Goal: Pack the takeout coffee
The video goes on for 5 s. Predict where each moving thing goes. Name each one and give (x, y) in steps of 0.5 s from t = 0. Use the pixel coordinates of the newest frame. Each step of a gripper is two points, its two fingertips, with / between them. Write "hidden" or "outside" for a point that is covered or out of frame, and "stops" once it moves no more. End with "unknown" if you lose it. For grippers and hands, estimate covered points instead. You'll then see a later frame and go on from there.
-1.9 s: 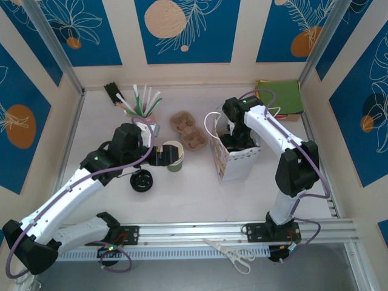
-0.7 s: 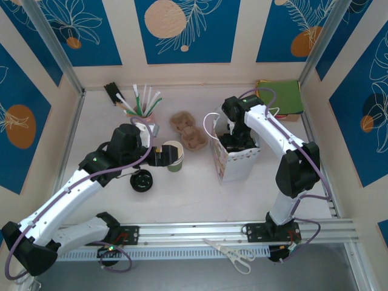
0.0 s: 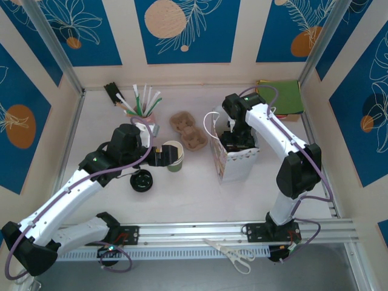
robot's left gripper: (159, 151)/(177, 152) (160, 151)/(178, 152) (159, 137)/(178, 139) (156, 132)/(177, 134) (153, 124)/(176, 125) (142, 105)/(164, 105) (139, 97)/(155, 98) (147, 84)/(156, 85) (144, 86)/(151, 87) (142, 86)/(149, 86) (141, 85)/(146, 86)
robot's right gripper: (227, 155)/(243, 154) (227, 150)/(243, 150) (230, 142)/(240, 142) (241, 133)/(242, 133) (247, 128)/(247, 128) (240, 123)/(241, 123) (235, 113)/(249, 117) (236, 106)/(253, 113) (236, 100)/(253, 108) stops

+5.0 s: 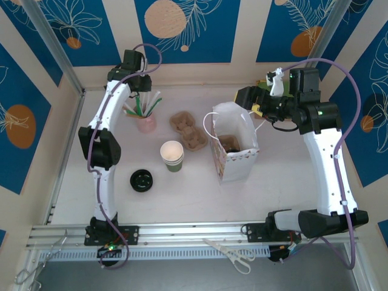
white wrapped straw: (144, 105) (144, 105) (144, 105) (144, 105) (142, 101) (140, 91) (142, 80) (157, 71) (201, 80) (230, 95) (232, 124)
robot's left gripper: (141, 85)/(146, 86) (143, 87)/(147, 87) (144, 87)/(145, 87) (143, 85)/(143, 85) (140, 78)/(140, 78) (136, 68)/(136, 68) (129, 52)/(129, 52) (152, 48)/(152, 48) (201, 60)/(201, 60) (234, 82)/(234, 82) (239, 98)/(245, 102)
robot's right gripper: (236, 99)/(253, 108) (236, 98)/(254, 107) (236, 99)/(254, 108) (236, 99)/(254, 108) (236, 99)/(254, 108) (237, 99)/(254, 108) (237, 103)/(253, 112) (241, 111)/(258, 120) (247, 120)/(264, 128) (249, 124)/(267, 133) (250, 123)/(268, 132)

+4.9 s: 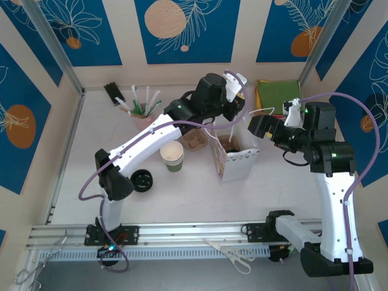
white wrapped straw: (234, 121) (225, 136) (223, 139) stops
green napkin: (280, 97) (280, 97) (280, 97) (280, 97) (279, 98) (278, 98) (277, 97) (279, 94) (282, 89) (279, 78) (271, 73)
robot's left gripper: (241, 98)/(244, 100) (232, 93)/(243, 101) (195, 79)/(218, 89) (180, 92)/(202, 100) (176, 92)/(198, 100) (172, 95)/(195, 102) (170, 95)/(193, 101) (169, 98)/(191, 103) (166, 101)/(188, 106) (169, 102)/(190, 107) (169, 106)/(190, 109)
robot's right gripper: (250, 124)/(268, 133) (254, 109)/(273, 119) (273, 84)/(291, 98) (278, 84)/(296, 97) (272, 94)/(287, 102) (264, 100)/(278, 108) (269, 103)/(276, 107) (276, 97)/(277, 98) (279, 93)/(279, 94) (280, 82)/(280, 82) (267, 81)/(268, 81)

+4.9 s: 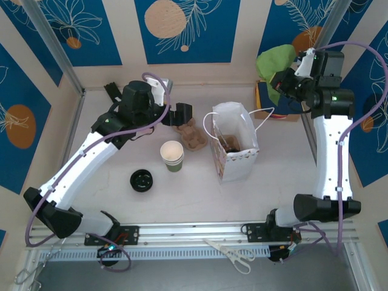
green napkin: (276, 70) (254, 88) (232, 107) (232, 117) (235, 125) (237, 127) (238, 124) (232, 132) (230, 139) stops
robot's left gripper: (169, 105)/(190, 109) (166, 109)/(186, 112) (164, 111)/(184, 114) (163, 112)/(184, 115) (163, 112)/(184, 114) (163, 112)/(184, 114) (163, 112)/(184, 114) (163, 112)/(184, 114) (161, 112)/(182, 114) (140, 115)/(165, 115) (112, 141)/(135, 142)
robot's right gripper: (273, 80)/(273, 80) (245, 93)/(246, 93) (235, 113)/(235, 113) (238, 124)/(238, 124) (242, 133)/(242, 133) (244, 136)/(244, 136) (245, 133)/(246, 133) (241, 130)/(248, 134) (249, 121)/(259, 126) (277, 122)/(299, 134) (272, 150)/(293, 161)

